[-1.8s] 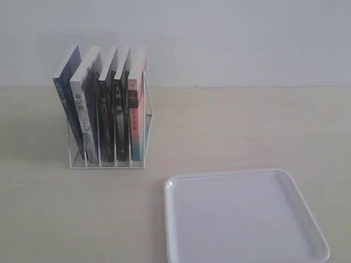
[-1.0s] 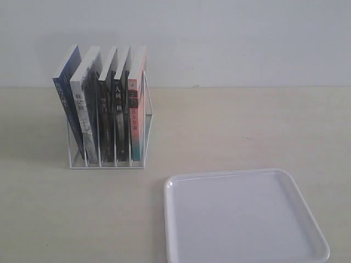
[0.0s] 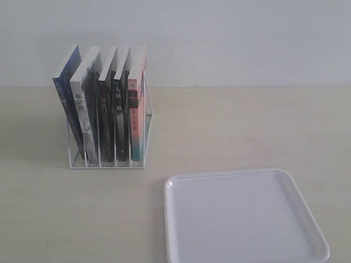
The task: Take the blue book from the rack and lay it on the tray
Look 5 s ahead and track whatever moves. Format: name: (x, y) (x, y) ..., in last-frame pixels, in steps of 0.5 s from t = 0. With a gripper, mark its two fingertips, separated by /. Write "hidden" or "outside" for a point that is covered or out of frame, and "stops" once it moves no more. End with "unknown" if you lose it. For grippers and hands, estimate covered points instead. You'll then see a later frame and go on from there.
black robot gripper: outside outside outside (58, 68)/(82, 89) (78, 71)/(103, 86) (104, 74)/(128, 83) (129, 78)/(154, 80) (122, 74)/(146, 75) (122, 80)/(146, 81) (122, 86)/(147, 88) (122, 80)/(141, 82)

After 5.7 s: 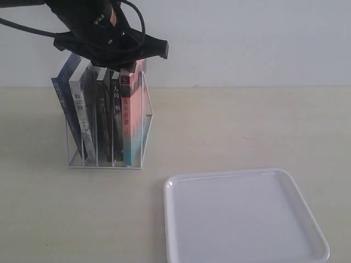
pink and teal book: (133, 104) (133, 103) (133, 105) (134, 107) (132, 110) (132, 115) stops
black robot gripper: (122, 71)/(133, 72) (122, 68)/(133, 69) (121, 74)/(132, 75) (121, 79)/(132, 81) (117, 83)/(129, 84) (114, 85)/(134, 86) (84, 62)/(112, 67) (70, 54)/(99, 60) (72, 59)/(98, 65) (73, 64)/(97, 70) (76, 67)/(94, 71)

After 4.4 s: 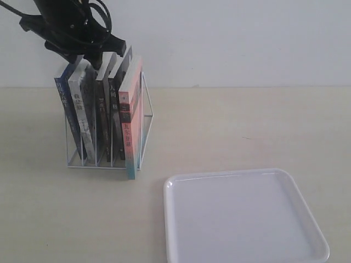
grey and white book: (88, 102) (88, 102) (87, 101) (83, 89) (74, 56) (82, 77) (89, 102) stops
black robot gripper: (73, 63)/(98, 70) (75, 66)/(95, 71) (77, 67)/(91, 70) (72, 50)/(85, 55) (58, 11)/(70, 17) (68, 36)/(82, 41) (77, 63)/(92, 67) (65, 44)/(88, 48) (52, 33)/(81, 37) (47, 48)/(75, 53) (52, 63)/(77, 65)

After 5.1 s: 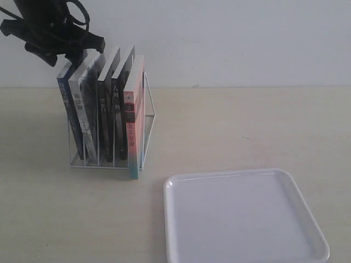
blue book: (76, 101) (76, 101) (73, 102) (62, 70) (34, 21) (44, 2) (71, 12) (89, 30) (106, 47) (150, 80) (204, 116)
black robot gripper: (53, 66)/(77, 68) (61, 67)/(76, 68) (62, 65)/(74, 68) (46, 26)/(56, 28) outside outside outside outside outside (91, 23)/(99, 16) (160, 64)/(167, 57)

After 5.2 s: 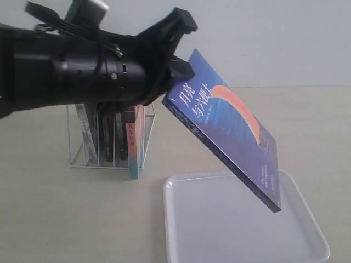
blue book: (226, 130) (250, 155) (276, 168) (262, 177) (261, 182) (262, 181) (264, 183) (265, 187) (254, 201) (243, 213) (243, 213)
white tray: (241, 218) (241, 218) (241, 218) (242, 218) (246, 215) (246, 215) (248, 215) stops
black robot gripper: (187, 80)/(194, 73) (218, 117)/(224, 111) (247, 145)/(254, 138) (232, 155)/(239, 148) (231, 160)/(238, 153) (233, 160)/(239, 152) (231, 169)/(236, 149) (231, 176)/(240, 148) (225, 166)/(235, 130) (184, 159)/(199, 135) (126, 176)/(153, 178)

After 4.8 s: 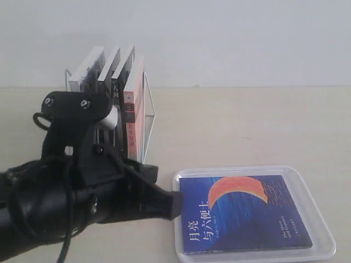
black robot gripper: (132, 170)/(157, 170) (118, 185)/(147, 189) (118, 185)/(147, 189) (136, 184)/(161, 193) (55, 68)/(80, 85) outside outside outside outside outside outside

